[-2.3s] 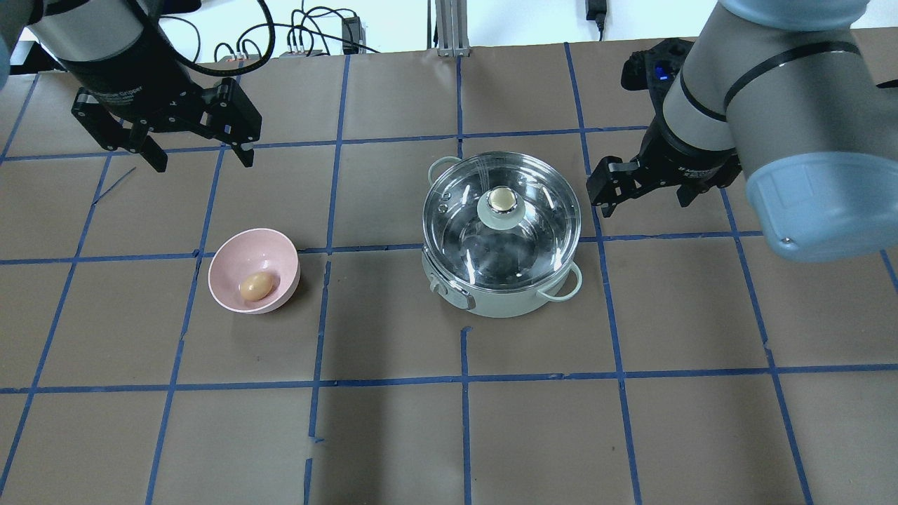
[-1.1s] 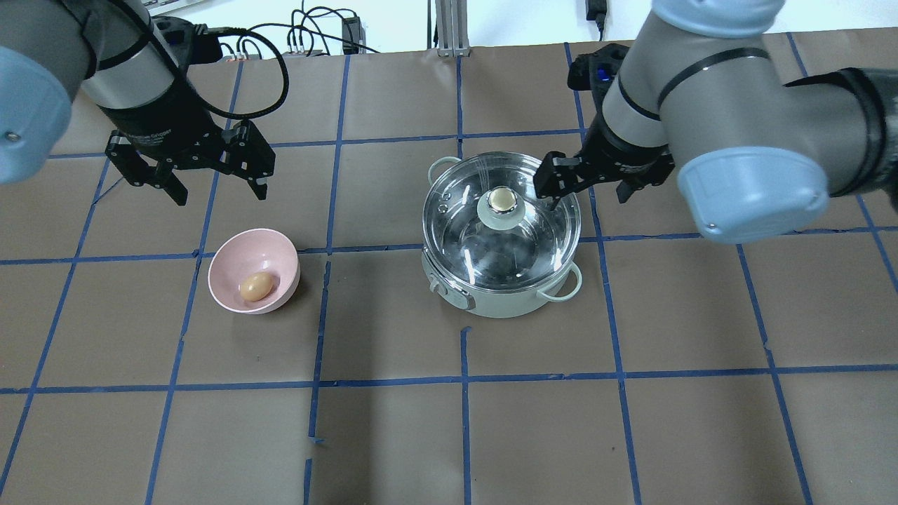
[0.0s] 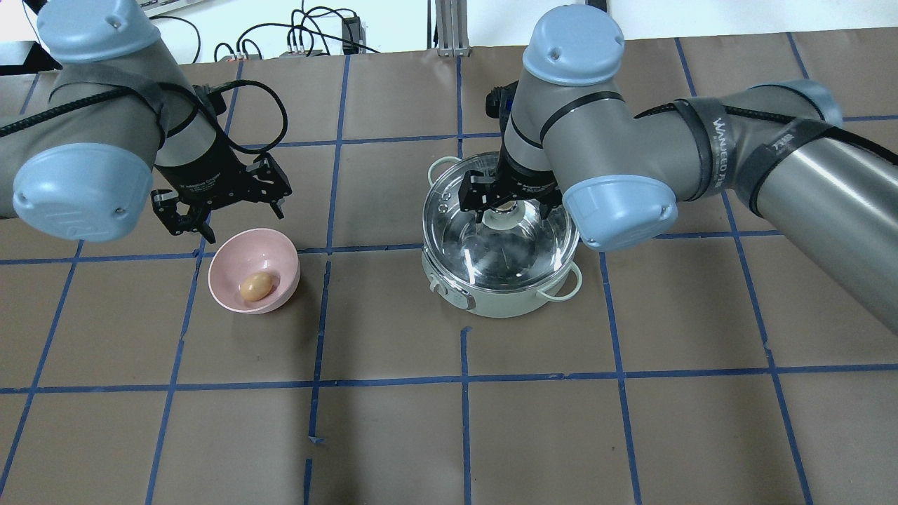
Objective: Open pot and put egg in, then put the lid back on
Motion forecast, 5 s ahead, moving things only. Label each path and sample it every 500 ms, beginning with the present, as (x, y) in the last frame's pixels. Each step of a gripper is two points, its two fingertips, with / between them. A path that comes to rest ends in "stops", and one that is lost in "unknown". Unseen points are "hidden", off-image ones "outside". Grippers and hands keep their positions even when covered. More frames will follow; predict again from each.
glass pot lid: (501, 220) (500, 220) (500, 220) (502, 219) (515, 211) (551, 190) (581, 180) (601, 181) (610, 188) (616, 194) (629, 196)
robot's left gripper: (219, 236)/(280, 213) (224, 249)/(284, 232) (214, 258)/(273, 248) (218, 263)/(275, 263) (222, 255)/(272, 270) (225, 243)/(263, 270) (233, 249)/(264, 281) (243, 249)/(270, 283) (246, 249)/(272, 284) (248, 253)/(274, 287) (251, 255)/(276, 288)
robot's right gripper: (479, 220)/(538, 218) (470, 213)/(528, 211) (471, 211)/(524, 208) (483, 209)/(514, 207) (503, 201)/(534, 197) (527, 173)/(562, 168) (561, 157)/(600, 153) (576, 161)/(616, 157) (590, 168)/(629, 163) (590, 177)/(629, 172) (607, 179)/(645, 171)

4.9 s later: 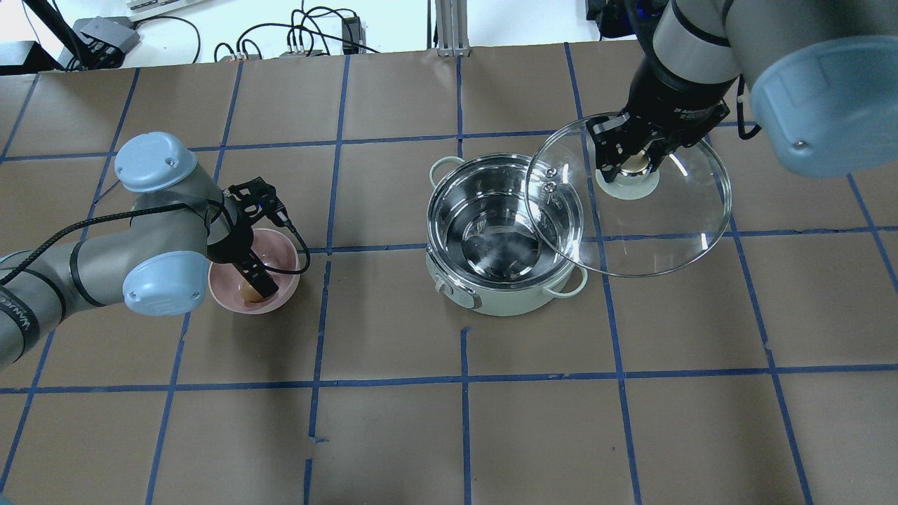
glass pot lid: (629, 195) (631, 200) (634, 205) (637, 210) (636, 214) (634, 218) (634, 219) (628, 219) stops
robot's left gripper: (250, 254)/(276, 288) (251, 256)/(277, 290) (252, 256)/(279, 289) (251, 257)/(278, 290) (250, 258)/(278, 290) (246, 265)/(273, 296) (249, 266)/(274, 293) (254, 271)/(270, 286) (254, 271)/(269, 286) (253, 268)/(268, 283) (247, 260)/(263, 275)
robot's right gripper: (605, 179)/(643, 171) (613, 180)/(651, 173) (614, 184)/(652, 178) (614, 190)/(653, 187) (612, 197)/(650, 193) (610, 199)/(649, 196) (610, 201)/(648, 197) (608, 201)/(647, 197) stops

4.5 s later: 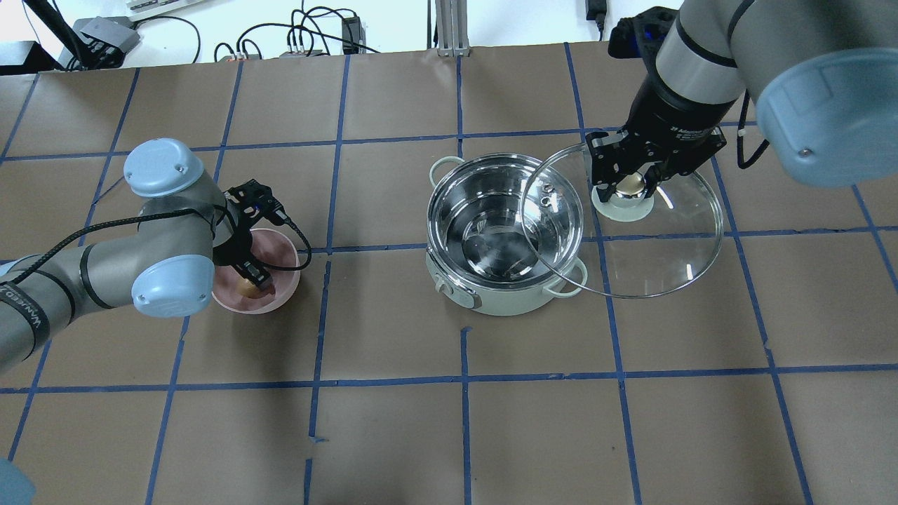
glass pot lid: (623, 219) (624, 219) (626, 218) (632, 217) (644, 215) (650, 216) (658, 216) (660, 219) (660, 223) (658, 226) (647, 227)
brown egg: (253, 288) (248, 278) (248, 268) (266, 248) (327, 216) (377, 201) (438, 199) (457, 206) (463, 214) (466, 222) (460, 227)
robot's left gripper: (253, 268)/(268, 283) (247, 259)/(263, 274) (244, 253)/(263, 266) (267, 231)/(290, 241) (319, 199)/(346, 205) (382, 188)/(411, 189) (432, 189)/(461, 187) (452, 204)/(480, 202) (456, 211)/(482, 209) (455, 213)/(482, 211) (445, 198)/(486, 197)
robot's right gripper: (601, 199)/(638, 197) (602, 200)/(640, 197) (603, 200)/(640, 196) (609, 199)/(646, 194) (626, 198)/(662, 192) (629, 199)/(665, 194) (634, 199)/(671, 193) (645, 206)/(680, 199) (644, 210)/(679, 204) (641, 211)/(676, 205) (636, 209)/(671, 203)

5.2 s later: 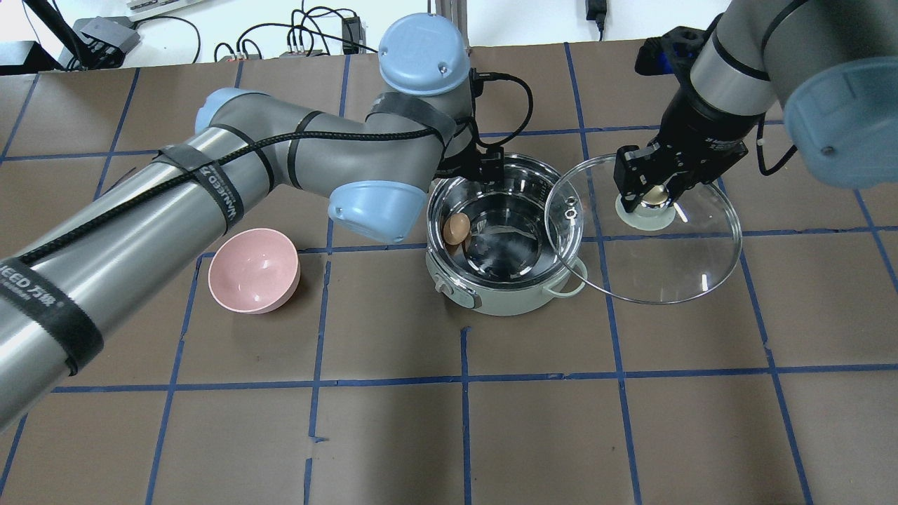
glass pot lid: (643, 227) (581, 214) (502, 209) (497, 212) (499, 212) stops
robot's left gripper: (430, 185)/(480, 185) (335, 173)/(397, 170) (227, 180)/(300, 179) (182, 182)/(260, 178) (158, 174)/(235, 168) (145, 178)/(223, 170) (145, 179)/(223, 172) (146, 178)/(223, 170) (154, 176)/(230, 169) (162, 178)/(238, 172) (165, 181)/(241, 175)
robot's right gripper: (624, 210)/(659, 206) (561, 198)/(595, 195) (486, 198)/(518, 194) (480, 200)/(510, 195) (483, 200)/(513, 195) stops

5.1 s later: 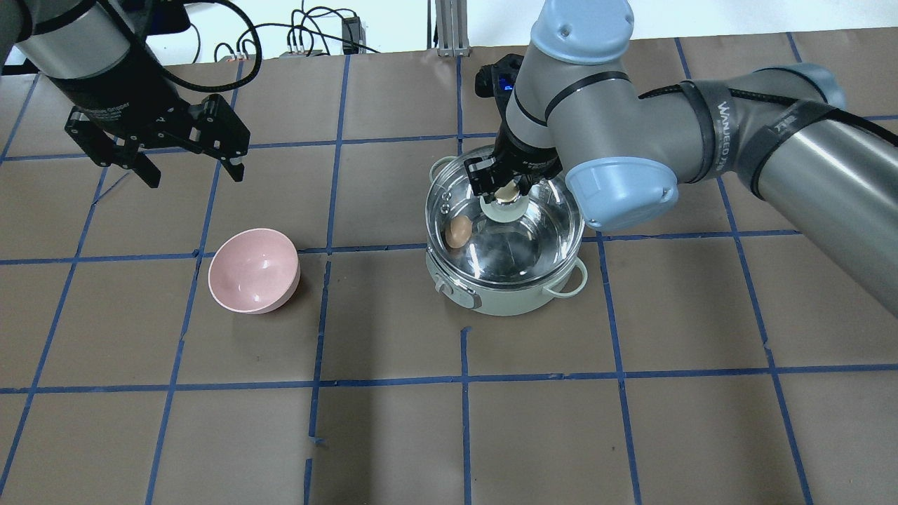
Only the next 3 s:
robot's right gripper: (486, 200)/(519, 194) (483, 198)/(520, 191) (497, 174)/(537, 167) (554, 153)/(618, 149) (614, 173)/(684, 172) (618, 178)/(692, 177) (605, 184)/(678, 181)

